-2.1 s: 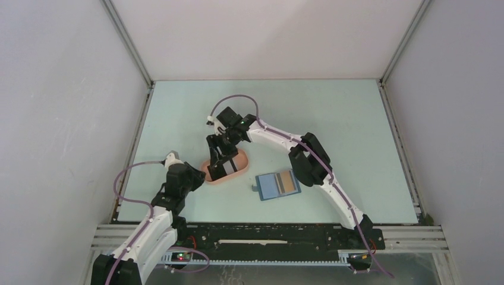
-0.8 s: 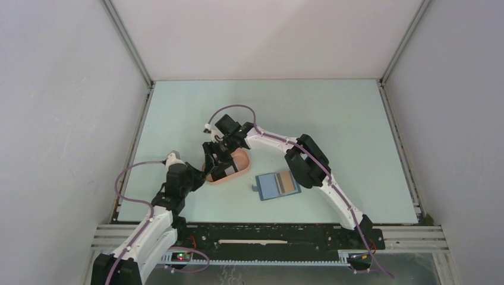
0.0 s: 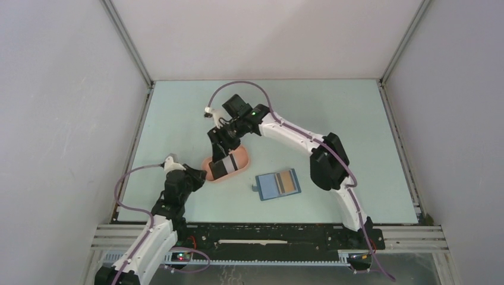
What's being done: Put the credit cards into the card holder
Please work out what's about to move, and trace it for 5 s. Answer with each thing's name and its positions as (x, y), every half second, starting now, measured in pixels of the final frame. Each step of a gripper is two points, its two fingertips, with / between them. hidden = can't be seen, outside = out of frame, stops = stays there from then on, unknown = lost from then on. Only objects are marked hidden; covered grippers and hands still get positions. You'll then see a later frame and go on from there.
pink oval tray: (226, 165) (230, 158) (232, 160) (233, 165) (234, 167) (233, 166) (233, 166) (233, 165) (236, 162) stops
black credit card: (218, 168) (222, 162) (223, 164) (223, 168) (223, 170) (222, 170) (222, 170) (223, 169) (227, 167) stops
robot's left gripper: (204, 172)/(204, 171) (211, 161)/(211, 161) (211, 170)/(211, 170) (212, 172)/(212, 172) (212, 172)/(212, 172) (210, 172)/(210, 172) (209, 173)/(209, 173) (211, 172)/(211, 172) (216, 170)/(218, 169) (216, 170)/(220, 167) (216, 172)/(223, 167)
robot's right gripper: (215, 161)/(222, 155) (222, 155)/(228, 147) (229, 154)/(238, 144) (229, 162)/(241, 155) (228, 166)/(241, 160) (223, 166)/(235, 163) (216, 172)/(228, 171) (220, 169)/(230, 169) stops

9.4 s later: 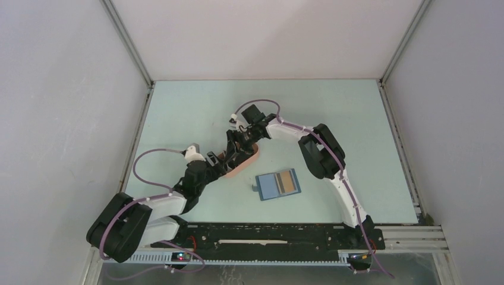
pink oval tray: (238, 160) (238, 160) (239, 160) (240, 161) (241, 160) (246, 158) (243, 155) (241, 153) stops
black credit card: (232, 163) (232, 163) (233, 164) (234, 164) (236, 163) (238, 163) (240, 160) (242, 158) stops
dark credit card with striped back: (236, 159) (236, 160) (236, 161) (236, 162) (237, 162) (240, 161) (241, 157) (241, 153) (240, 150) (239, 147) (240, 145)
robot's left gripper: (215, 168)/(228, 162) (215, 168)/(228, 163) (216, 167)/(229, 162) (217, 165)/(230, 160) (219, 163)/(231, 157) (224, 161)/(233, 153) (243, 171)/(251, 165) (239, 177)/(248, 170) (226, 170)/(239, 168) (222, 173)/(233, 168) (231, 160)/(233, 159)
robot's right gripper: (224, 163)/(234, 165) (225, 164)/(236, 165) (227, 163)/(238, 164) (229, 160)/(241, 161) (229, 157)/(241, 159) (228, 152)/(238, 155) (223, 156)/(233, 159) (222, 156)/(232, 156) (222, 154)/(230, 151) (236, 147)/(239, 140) (251, 142)/(250, 137)

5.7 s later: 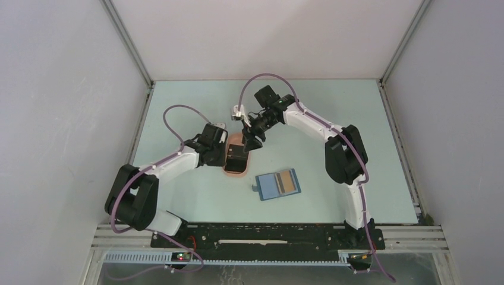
robot's left gripper: (220, 163)/(224, 163) (210, 159)/(226, 156) (221, 180)/(233, 172) (224, 180)/(234, 172) (217, 181)/(226, 173) (215, 182)/(225, 175) (218, 171)/(226, 164) (225, 159)/(231, 150) (228, 161)/(232, 152) stops
robot's right gripper: (245, 150)/(243, 142) (237, 148)/(240, 138) (231, 156)/(236, 142) (235, 159)/(240, 144) (235, 162)/(238, 152) (236, 160)/(240, 151) stops

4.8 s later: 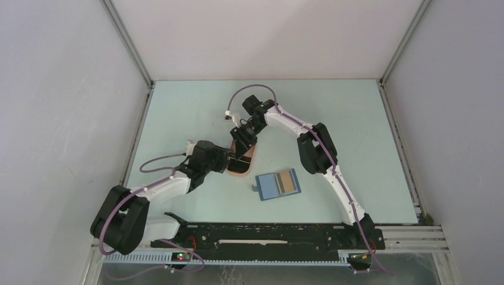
black credit card: (239, 165) (239, 165) (239, 165) (239, 165) (239, 165) (239, 165) (239, 165) (239, 164) (240, 159) (240, 153) (241, 153)
dark credit card with striped back: (242, 155) (241, 154) (241, 154) (240, 153) (237, 150) (231, 145) (230, 150) (227, 154) (229, 157) (234, 158) (240, 159)
robot's left gripper: (229, 159)/(232, 151) (229, 159)/(231, 151) (230, 156)/(232, 150) (234, 150)/(234, 150) (232, 145)/(232, 145) (227, 137)/(227, 137) (230, 145)/(230, 145) (225, 149)/(225, 149) (224, 150)/(224, 150) (228, 151)/(228, 151) (237, 148)/(237, 148)
robot's right gripper: (238, 158)/(242, 154) (238, 156)/(242, 153) (237, 154)/(240, 150) (235, 155)/(239, 151) (247, 151)/(250, 140) (253, 124)/(256, 109) (254, 137)/(258, 124) (245, 138)/(249, 130) (265, 141)/(265, 141) (262, 141)/(269, 139) (262, 146)/(268, 137)

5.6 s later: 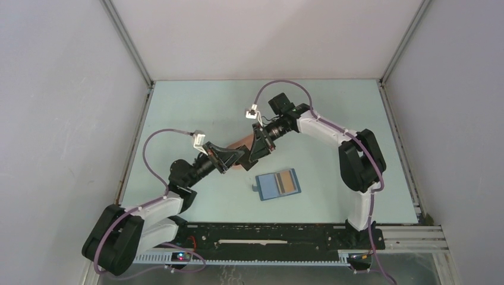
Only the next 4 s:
dark credit card with striped back: (247, 159) (247, 157) (247, 156) (246, 155) (244, 154) (241, 152) stops
robot's left gripper: (243, 151)/(243, 151) (243, 147)/(246, 150) (247, 151)/(247, 151) (244, 148)/(244, 148) (246, 139)/(246, 139) (245, 151)/(245, 151) (241, 145)/(241, 145) stops
robot's right gripper: (250, 160)/(249, 158) (250, 158)/(250, 158) (248, 155)/(248, 155) (264, 147)/(265, 140) (266, 144)/(269, 137) (252, 144)/(257, 141) (250, 143)/(255, 140) (246, 146)/(252, 144) (245, 148)/(251, 146)

